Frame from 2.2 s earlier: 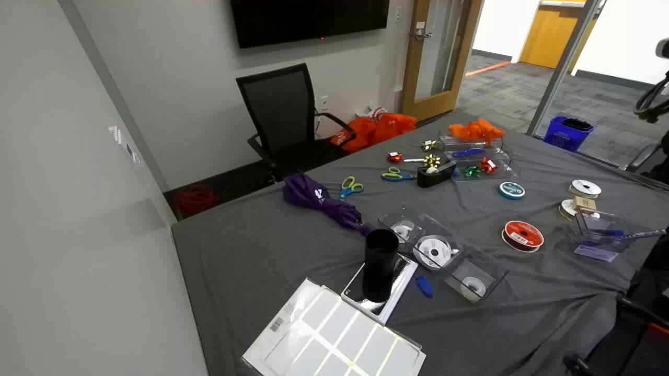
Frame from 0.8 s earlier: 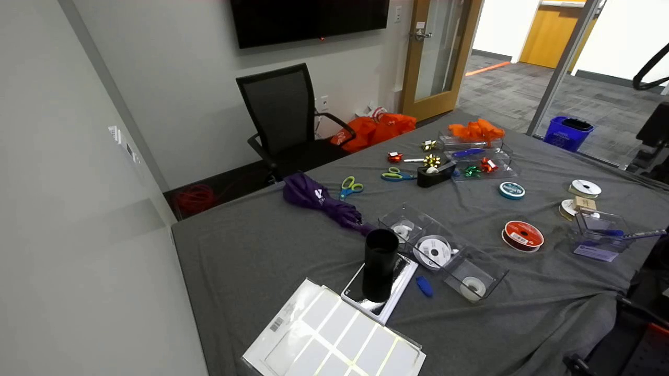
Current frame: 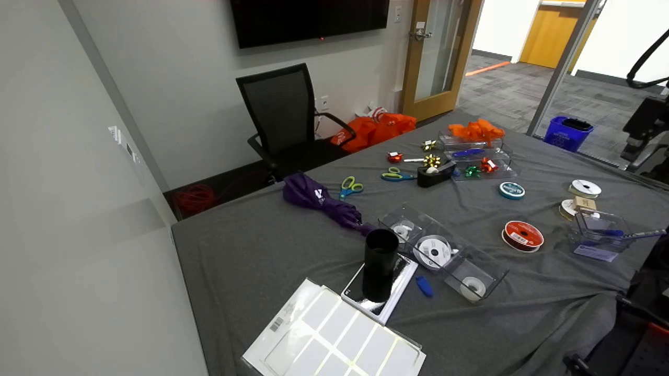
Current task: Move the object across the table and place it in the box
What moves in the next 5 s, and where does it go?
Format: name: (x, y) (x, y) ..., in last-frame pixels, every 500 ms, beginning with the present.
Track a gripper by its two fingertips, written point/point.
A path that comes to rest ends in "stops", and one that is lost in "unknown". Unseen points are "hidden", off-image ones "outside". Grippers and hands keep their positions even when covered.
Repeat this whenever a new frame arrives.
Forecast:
small tan wooden block: (584, 205) (584, 205) (584, 205) (584, 205) (584, 205) (584, 205) (584, 205) (584, 205) (584, 205) (585, 205) (573, 193)
gripper: (668, 154)/(629, 156) outside/(635, 139) (639, 152)/(597, 139) (615, 166)/(576, 153) (619, 168)/(580, 155) (619, 176)/(581, 166) (619, 195)/(584, 188) (613, 200)/(579, 195) (605, 207)/(572, 201) (595, 207)/(576, 203) (592, 204)/(573, 199)

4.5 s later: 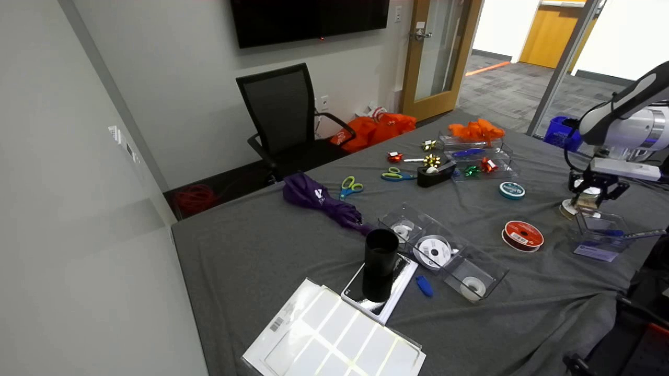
small tan wooden block: (585, 205) (572, 193) (559, 180) (549, 174) (546, 177) (539, 184) (525, 192) (518, 196) (513, 207) (503, 232) (492, 258)
gripper: (595, 207)/(576, 203) (591, 203)/(572, 198) (573, 183)/(554, 176) (555, 177)/(537, 169) (557, 178)/(538, 171) (547, 187)/(527, 182) (528, 191)/(510, 192) (523, 195)/(505, 196) (514, 200)/(499, 206) (497, 227)/(486, 238) (488, 248)/(480, 261)

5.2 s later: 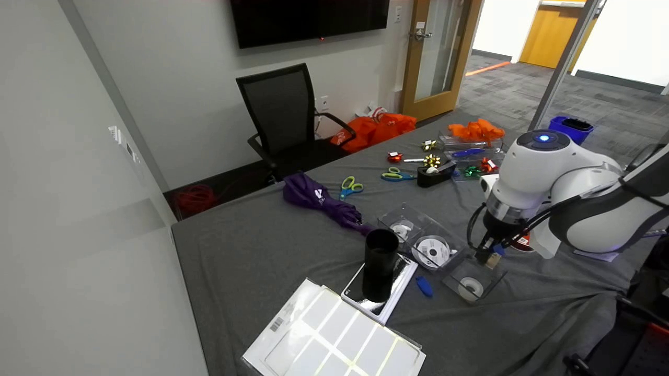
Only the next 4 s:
small tan wooden block: (492, 258) (494, 261) (492, 267) (484, 266) (477, 273) (477, 277) (481, 275) (494, 271) (491, 274)
gripper: (488, 248)/(480, 261) (490, 251)/(483, 265) (488, 256)/(480, 270) (479, 256)/(471, 269) (472, 263)/(464, 276) (477, 259)/(463, 281) (480, 256)/(466, 279) (502, 248)/(486, 272) (497, 249)/(478, 271)

